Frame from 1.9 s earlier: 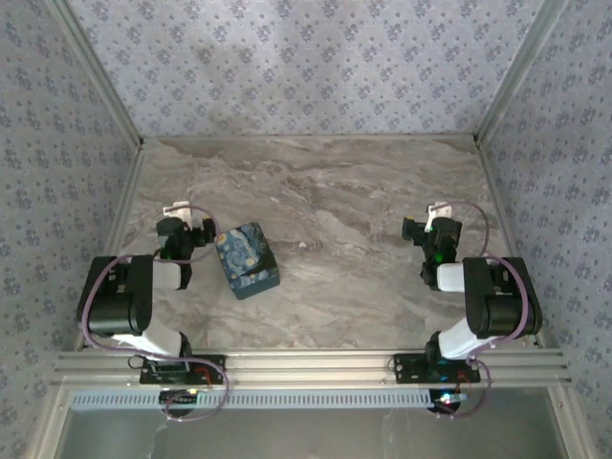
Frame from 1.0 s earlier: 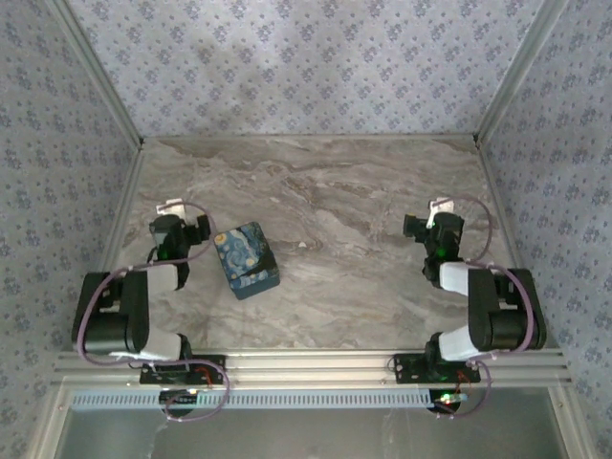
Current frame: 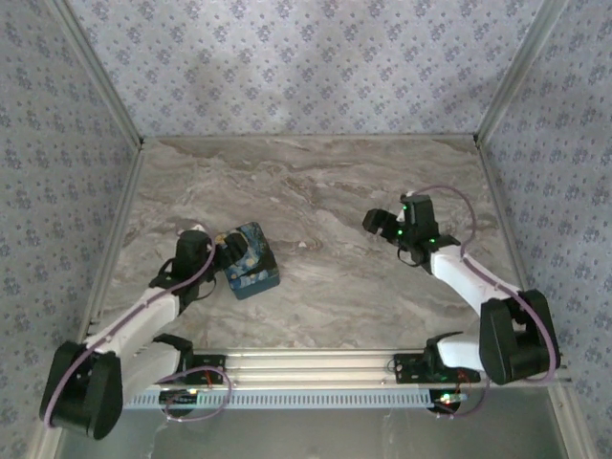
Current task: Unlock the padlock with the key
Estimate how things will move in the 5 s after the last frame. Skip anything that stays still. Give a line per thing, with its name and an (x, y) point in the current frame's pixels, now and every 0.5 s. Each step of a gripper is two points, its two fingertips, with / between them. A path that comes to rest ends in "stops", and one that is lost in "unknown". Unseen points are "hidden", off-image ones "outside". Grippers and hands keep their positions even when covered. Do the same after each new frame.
blue Starry Night tin box: (247, 260) (276, 251) (298, 247) (300, 247) (309, 242) (312, 232) (319, 225) stops
small blue padlock: hidden (300, 258) (318, 263) (318, 263) (317, 265) (314, 255) (320, 248) stops
robot's left gripper: (219, 256)/(241, 240) (254, 233)/(277, 222) (273, 223)/(298, 217) (262, 260)/(288, 253) (273, 237)/(299, 229) (281, 219)/(305, 211) (287, 209)/(311, 202) (269, 219)/(294, 211) (272, 251)/(297, 244) stops
robot's right gripper: (369, 219)/(392, 230) (351, 234)/(375, 241) (341, 226)/(365, 232) (323, 215)/(344, 219) (323, 230)/(341, 232) (327, 229)/(343, 232) (333, 220)/(352, 223) (363, 228)/(380, 232) (366, 252)/(379, 257) (364, 248)/(376, 254) (364, 249)/(372, 254)

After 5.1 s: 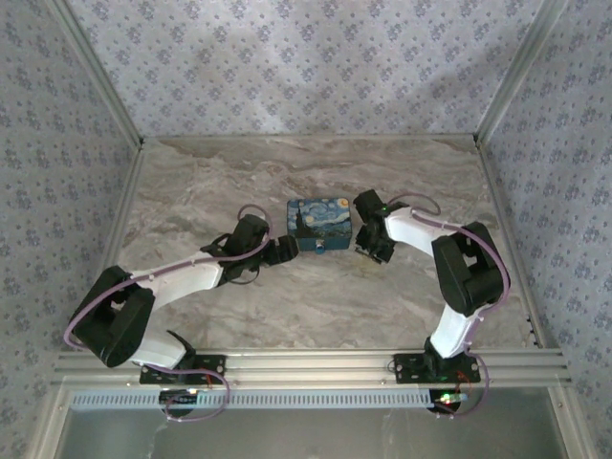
robot's left gripper: (269, 255)/(293, 247) (267, 258)/(292, 250) (268, 248)/(292, 240) (294, 207)/(313, 205) (327, 194)/(334, 199) (345, 196)/(348, 202) (347, 202)/(349, 204) (346, 204)/(348, 206) (344, 206)/(345, 207) stops
robot's right gripper: (365, 253)/(373, 257) (369, 254)/(369, 255) (379, 228)/(380, 228) (365, 201)/(365, 201) (352, 200)/(352, 200) (346, 196)/(347, 197) (346, 195)/(346, 195) (347, 196)/(347, 197) (347, 199)/(347, 199) (347, 203)/(347, 203) (347, 205)/(348, 205)

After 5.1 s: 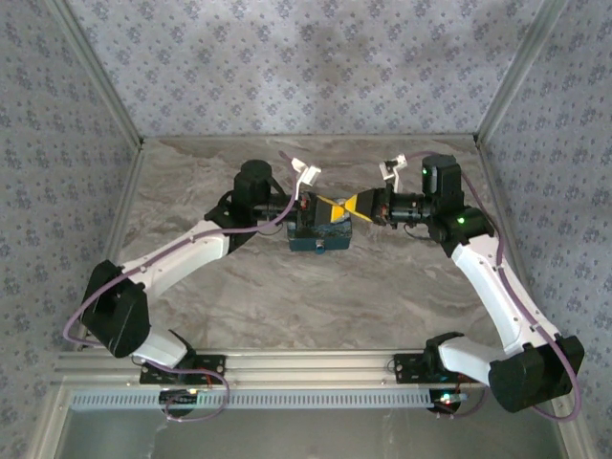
small silver key: (341, 204) (345, 210) (340, 216) (337, 221) (336, 221) (337, 219) (338, 218) (340, 218) stops
robot's left gripper: (342, 211)/(342, 211) (341, 218)/(341, 218) (342, 227)/(342, 227) (340, 230)/(340, 230) (338, 229)/(340, 232) (336, 224)/(337, 227) (338, 224)/(338, 224) (338, 224)/(338, 224) (339, 224)/(341, 228) (341, 227)/(341, 227) (339, 231)/(339, 231)
robot's right gripper: (347, 206)/(347, 206) (351, 210)/(355, 213) (344, 214)/(347, 216) (340, 222)/(341, 222) (340, 220)/(340, 220) (341, 216)/(341, 216) (342, 216)/(342, 215) (345, 215)/(345, 215) (348, 212)/(348, 212) (348, 212)/(348, 212) (350, 214)/(357, 214)

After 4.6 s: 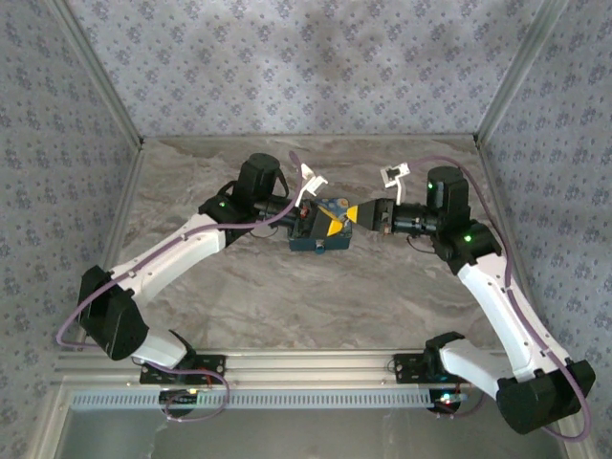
small silver key: (344, 218) (343, 223) (342, 226) (342, 228) (342, 230) (342, 231) (342, 232) (342, 232) (346, 225) (350, 211) (349, 200)
robot's left gripper: (341, 227)/(341, 227) (339, 231)/(339, 231) (339, 232)/(339, 232) (339, 233)/(339, 233) (339, 234)/(339, 234) (337, 236)/(337, 236) (337, 237)/(337, 237) (336, 238)/(336, 238) (329, 214)/(336, 218) (331, 200)/(340, 192) (343, 206)/(350, 193)
robot's right gripper: (348, 212)/(350, 212) (349, 216)/(355, 215) (342, 225)/(347, 224) (345, 225)/(346, 224) (344, 226)/(351, 224) (347, 225)/(354, 222) (343, 226)/(347, 225) (346, 227)/(346, 227) (355, 220)/(355, 219) (353, 209)/(354, 208) (354, 196)/(355, 196)

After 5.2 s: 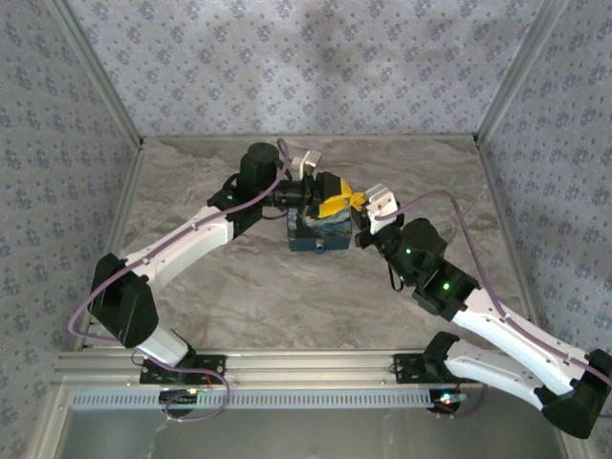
robot's left gripper: (345, 204)/(351, 193) (350, 200)/(353, 193) (351, 196)/(351, 196) (339, 197)/(339, 197) (333, 207)/(333, 207) (341, 194)/(341, 194) (345, 190)/(345, 190) (345, 191)/(345, 191) (345, 190)/(345, 190) (338, 192)/(343, 192) (335, 196)/(343, 197)
robot's right gripper: (353, 197)/(354, 197) (350, 200)/(351, 200) (347, 204)/(348, 203) (354, 218)/(376, 206) (355, 201)/(363, 200) (350, 200)/(353, 199) (344, 203)/(346, 202) (344, 201)/(345, 199) (342, 200)/(342, 199) (347, 202)/(347, 202) (346, 207)/(346, 206)

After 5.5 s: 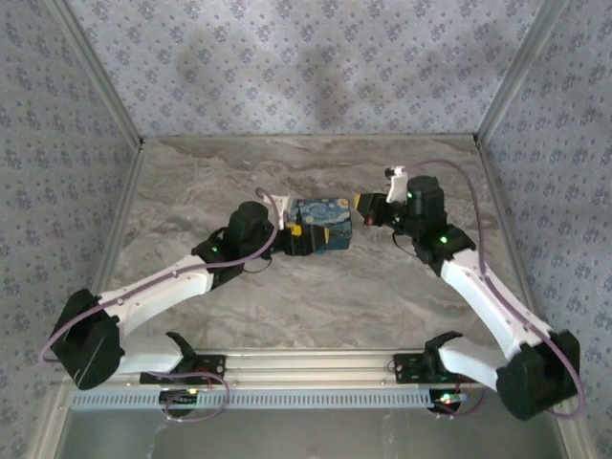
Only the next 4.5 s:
blue Starry Night tin box: (319, 225) (319, 225) (320, 223) (326, 217) (326, 217) (324, 215) stops
small blue padlock: (320, 248) (320, 248) (321, 246) hidden hidden hidden (319, 230) stops
robot's left gripper: (304, 230)/(327, 232) (303, 259)/(329, 267) (310, 251)/(336, 261) (321, 245)/(345, 257) (328, 244)/(350, 257) (319, 238)/(343, 247) (325, 235)/(340, 240) (321, 232)/(330, 233) (320, 234)/(329, 235) (324, 234)/(335, 235)

